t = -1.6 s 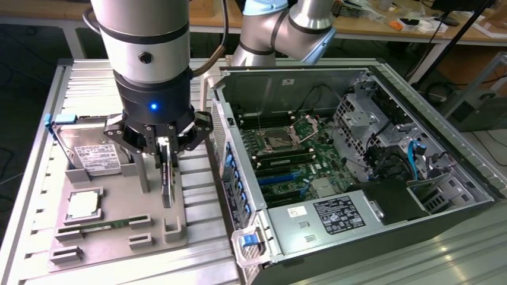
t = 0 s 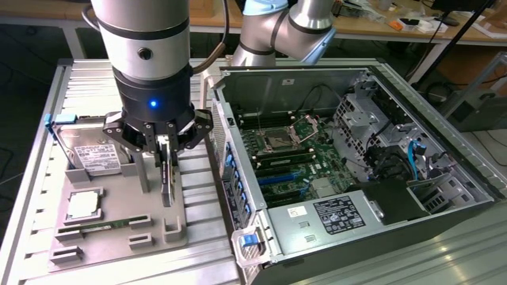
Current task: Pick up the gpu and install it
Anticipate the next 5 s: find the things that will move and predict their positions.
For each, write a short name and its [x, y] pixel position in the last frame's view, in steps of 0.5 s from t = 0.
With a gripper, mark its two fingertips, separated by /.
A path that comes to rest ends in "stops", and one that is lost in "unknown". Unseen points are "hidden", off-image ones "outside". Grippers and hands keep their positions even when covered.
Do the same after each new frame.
graphics card: [167, 172] [167, 171] [167, 170] [167, 170] [166, 169] [166, 168] [166, 166] [166, 165] [166, 162] stops
gripper: [173, 161]/[161, 161] [173, 160]/[161, 161] [173, 159]/[161, 160] [173, 158]/[161, 159] [173, 157]/[161, 158] [173, 157]/[161, 158] [173, 156]/[161, 157] [172, 154]/[160, 154] stops

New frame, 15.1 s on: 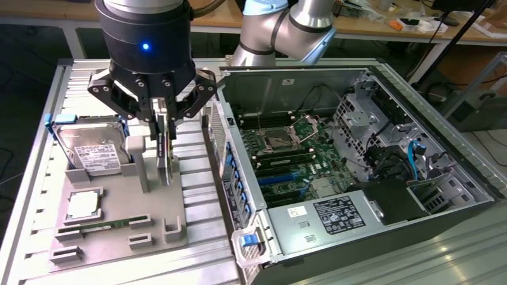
graphics card: [164, 143] [164, 142] [164, 141] [163, 140] [163, 138] [163, 137] [163, 135] [163, 133] [162, 130] stops
gripper: [171, 134]/[157, 134] [170, 132]/[157, 132] [170, 131]/[157, 132] [170, 130]/[157, 131] [170, 129]/[157, 130] [170, 128]/[157, 128] [170, 126]/[156, 127] [170, 124]/[156, 124] [170, 122]/[156, 122] stops

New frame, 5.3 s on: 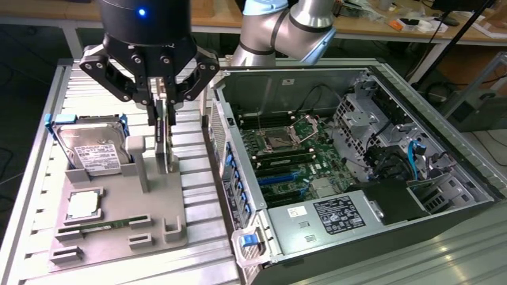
graphics card: [162, 127] [165, 127] [167, 127] [169, 127] [171, 127] [172, 127] [174, 127] [176, 127] [177, 127] stops
gripper: [170, 119]/[156, 120] [172, 119]/[158, 120] [176, 119]/[162, 119] [178, 119]/[164, 119] [179, 119]/[165, 119] [180, 119]/[166, 119] [181, 118]/[168, 119] [183, 118]/[169, 119] [185, 118]/[171, 119] stops

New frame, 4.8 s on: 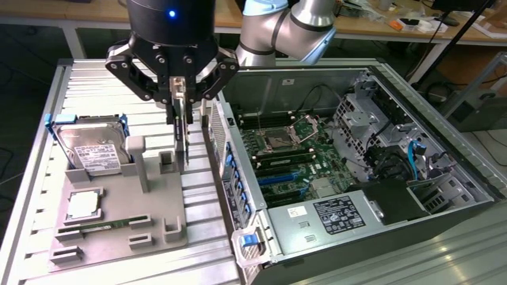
graphics card: [181, 127] [182, 127] [184, 127] [184, 127] [185, 127] [186, 127] [190, 126] [191, 126] [194, 125] [198, 125] [203, 125]
gripper: [187, 118]/[174, 118] [188, 118]/[175, 118] [189, 118]/[176, 118] [190, 118]/[177, 118] [191, 118]/[178, 118] [192, 118]/[179, 118] [195, 117]/[182, 118] [196, 117]/[182, 118] [199, 117]/[185, 118] [203, 117]/[189, 117] [207, 116]/[194, 117]

